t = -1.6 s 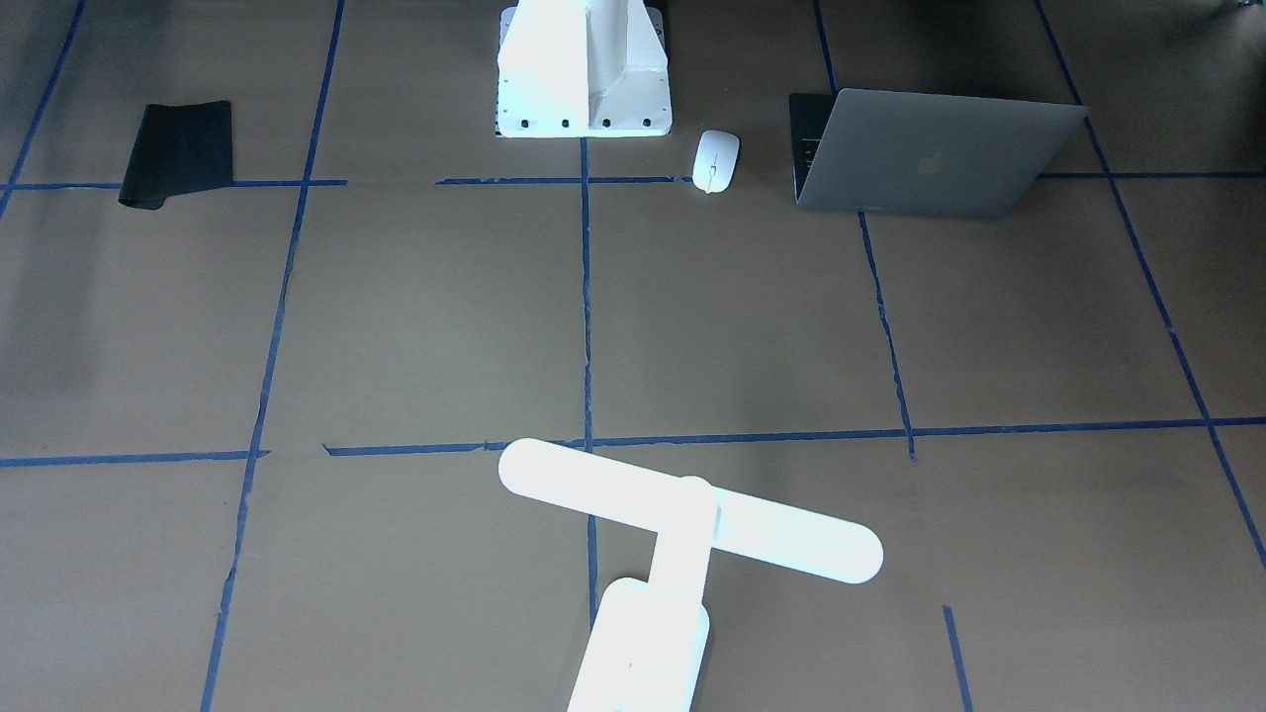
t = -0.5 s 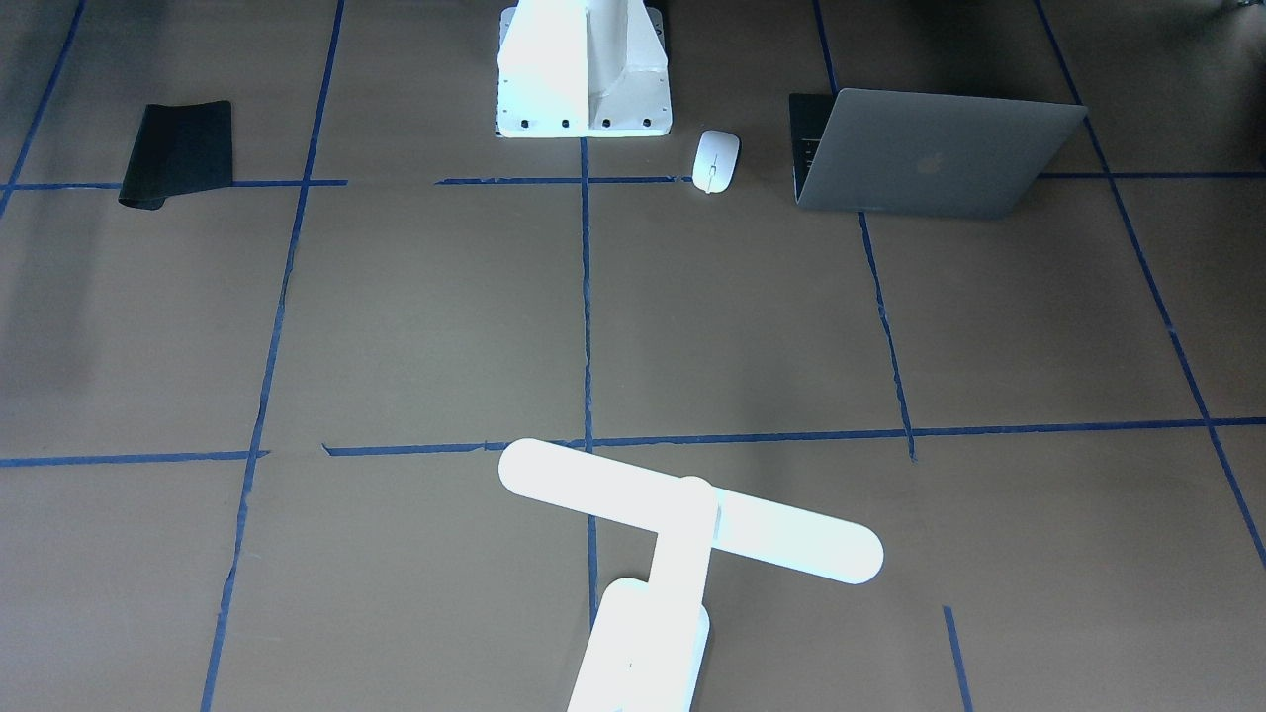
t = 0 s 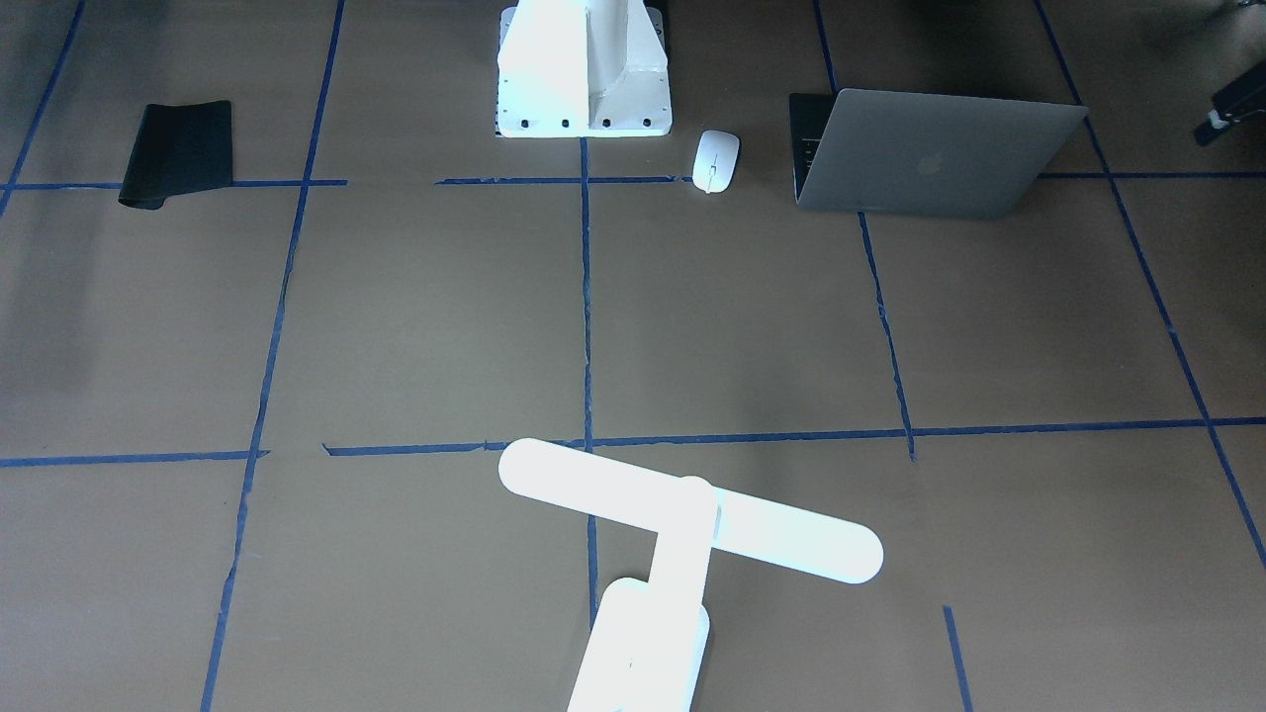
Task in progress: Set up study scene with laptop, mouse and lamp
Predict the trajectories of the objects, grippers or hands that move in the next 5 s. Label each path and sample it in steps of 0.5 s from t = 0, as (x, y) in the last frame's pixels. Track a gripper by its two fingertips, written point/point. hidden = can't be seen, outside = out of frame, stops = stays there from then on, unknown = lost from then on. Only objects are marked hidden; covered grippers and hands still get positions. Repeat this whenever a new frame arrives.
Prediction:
gray laptop: (926, 152) (926, 152) (926, 152) (926, 152) (926, 152) (925, 153) (925, 156) (924, 158) (867, 219) (804, 287) (742, 327)
robot's left gripper: (1256, 146)/(1193, 139) (1155, 98)/(1097, 103) (1080, 51)/(1024, 63) (1034, 54)/(990, 87) (979, 69)/(949, 113) (956, 90)/(938, 130) (949, 119)/(948, 133) (937, 130)/(937, 133) (888, 177)/(888, 180) (813, 260)/(812, 263) (695, 330)/(695, 334)

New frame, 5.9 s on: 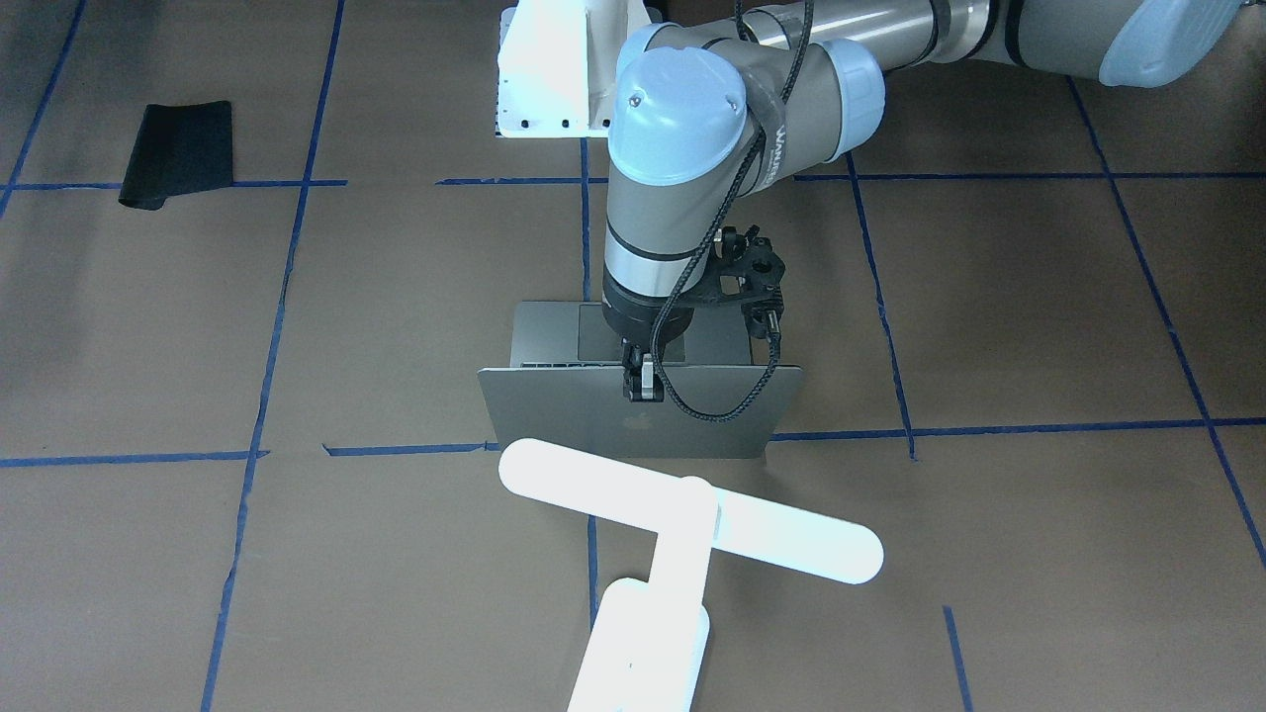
robot's left gripper: (636, 398)/(637, 402) (641, 402)/(641, 406) (630, 350)/(629, 403) (683, 248)/(664, 309) (739, 170)/(718, 219) (727, 141)/(693, 183) (733, 109)/(683, 135) (727, 105)/(674, 127) stops
robot's right gripper: outside outside outside outside outside (87, 205)/(23, 205) (136, 204)/(73, 201) (151, 196)/(91, 194) (157, 181)/(104, 179) (156, 180)/(111, 178) (142, 180)/(141, 180)

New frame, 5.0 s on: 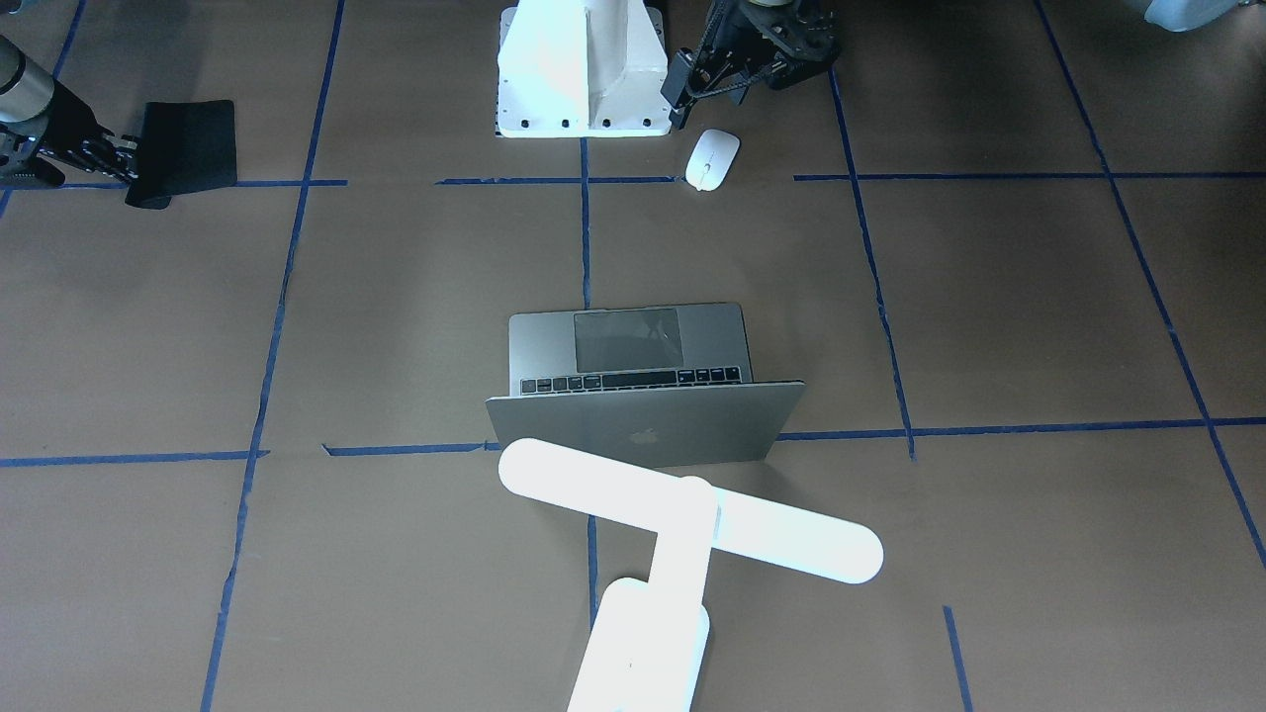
black mouse pad: (186, 150) (252, 209) (318, 268) (365, 331) (394, 396) (404, 414) stops
robot's left gripper: (730, 104)/(677, 125) (730, 100)/(677, 120) (731, 97)/(677, 118) (731, 96)/(678, 116) (739, 88)/(685, 110) (745, 86)/(689, 107) (749, 91)/(686, 101) (739, 87)/(679, 93) (739, 113)/(677, 105) (727, 137)/(671, 117) (729, 152)/(675, 128)
robot's right gripper: (141, 180)/(140, 180) (197, 192)/(196, 192) (268, 241)/(267, 241) (308, 355)/(308, 355) (342, 435)/(341, 435) (355, 438)/(354, 438) (362, 429)/(325, 430) (298, 418)/(241, 420) (267, 405)/(212, 408) (256, 398)/(201, 401) (254, 392)/(200, 396)

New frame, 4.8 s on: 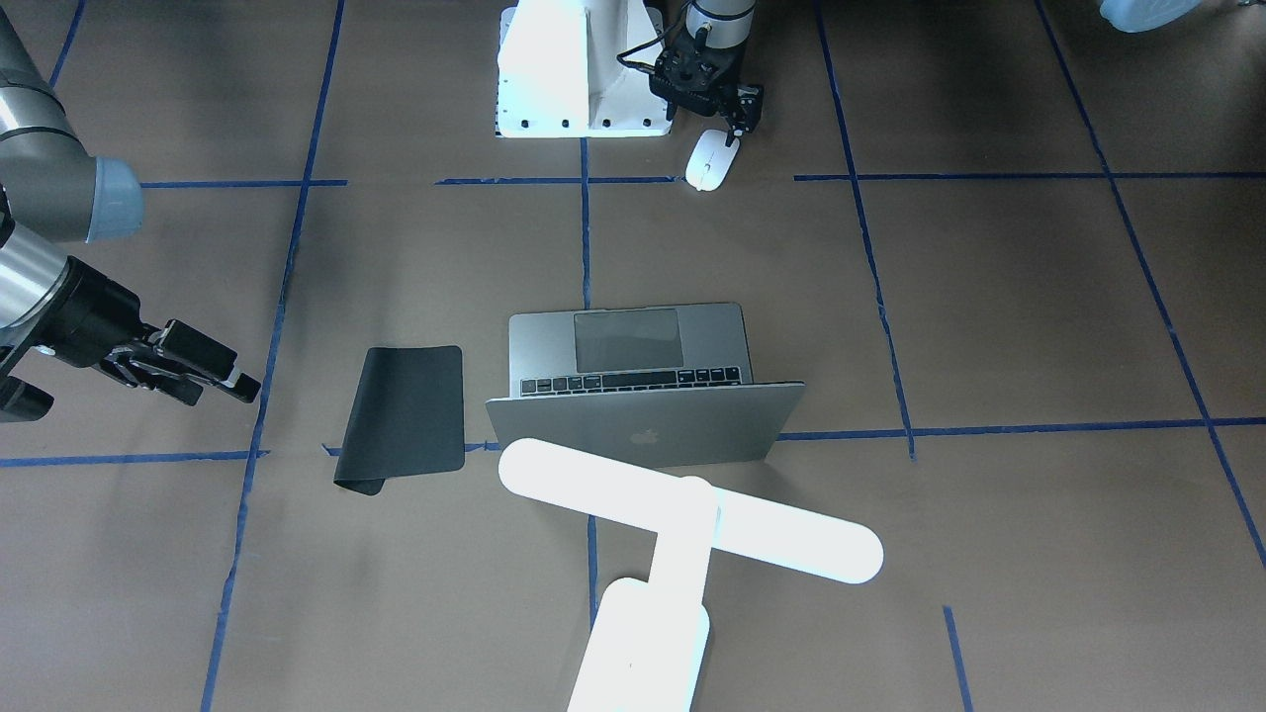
white mouse: (712, 158) (712, 158) (712, 158) (712, 158) (711, 158) (711, 158) (708, 157) (688, 159) (632, 175) (578, 208) (524, 260)
robot's left gripper: (726, 146)/(672, 122) (735, 163)/(681, 139) (739, 167)/(686, 145) (733, 171)/(681, 147) (734, 171)/(683, 148) (729, 172)/(688, 153) (725, 169)/(691, 153) (698, 173)/(662, 155) (645, 193)/(606, 175) (575, 236)/(532, 223) (489, 301)/(441, 293)
robot's right gripper: (254, 395)/(199, 398) (254, 388)/(200, 392) (254, 380)/(199, 386) (256, 379)/(201, 384) (258, 377)/(203, 383) (259, 375)/(204, 381) (259, 373)/(205, 380) (251, 365)/(198, 373) (214, 359)/(163, 367) (183, 346)/(132, 354) (150, 341)/(100, 348)

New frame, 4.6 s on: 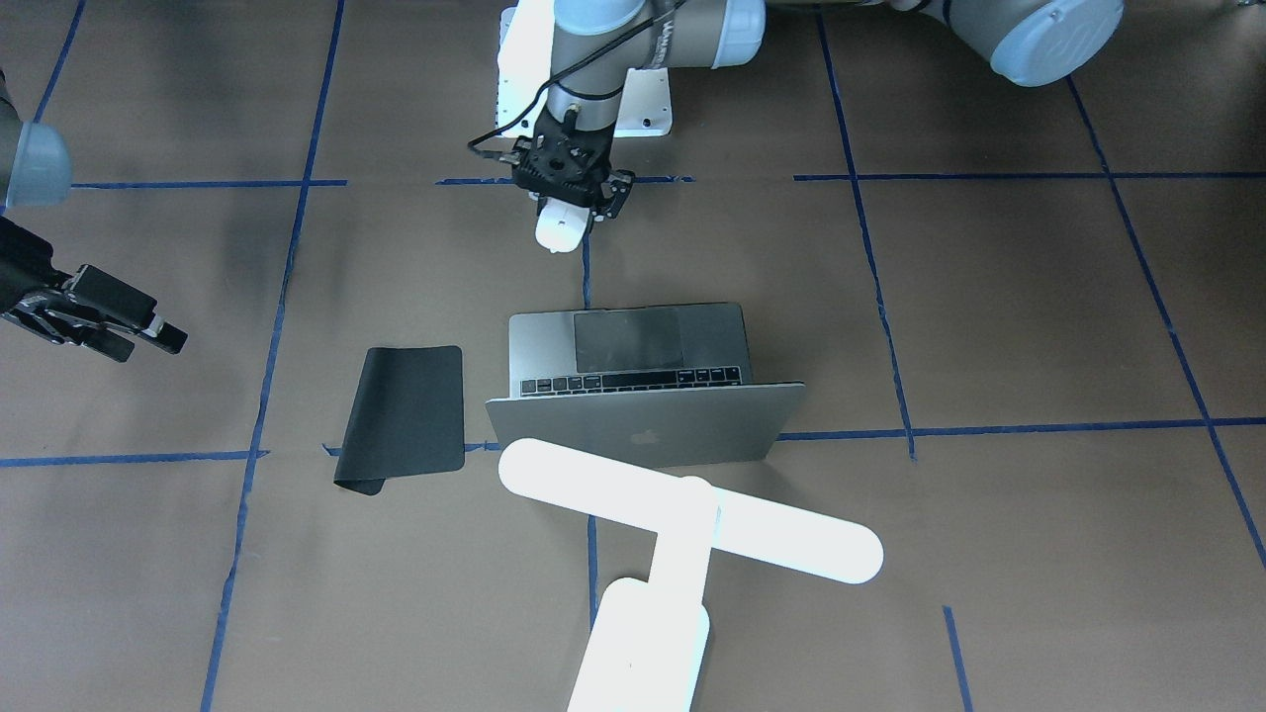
white mouse: (566, 216) (511, 273) (457, 331) (411, 380) (408, 384) (405, 388) (404, 392) stops
robot's left gripper: (557, 248)/(513, 235) (472, 316)/(424, 308) (433, 359)/(384, 355) (439, 393)/(391, 389) (437, 399)/(388, 396) (428, 402)/(379, 398) (428, 401)/(379, 397) (427, 399)/(379, 396) (438, 398)/(369, 393) (426, 394)/(351, 388) (399, 365)/(317, 357)
robot's right gripper: (175, 344)/(124, 352) (142, 341)/(92, 348) (114, 343)/(63, 349) (111, 344)/(61, 350) (112, 345)/(62, 350) (112, 345)/(61, 349) (112, 344)/(61, 349) (113, 341)/(62, 347) (113, 341)/(63, 347) (111, 342)/(61, 348) (97, 342)/(48, 348)

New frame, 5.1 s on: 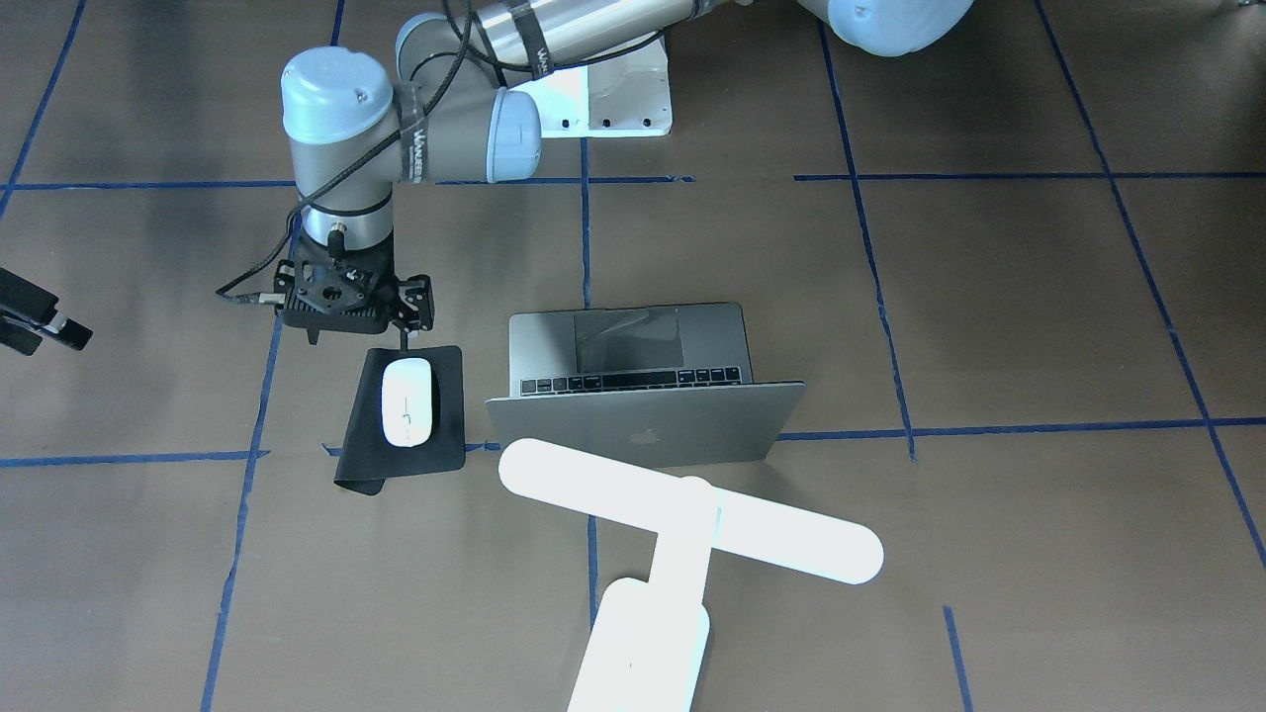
robot's left gripper: (400, 350)/(318, 342) (469, 313)/(387, 301) (586, 297)/(508, 280) (718, 318)/(641, 298) (883, 337)/(802, 313) (1072, 320)/(987, 296) outside/(1206, 254) outside outside outside outside
robot's right gripper: (89, 341)/(40, 346) (52, 336)/(7, 342) (2, 330)/outside outside outside outside outside outside outside outside outside

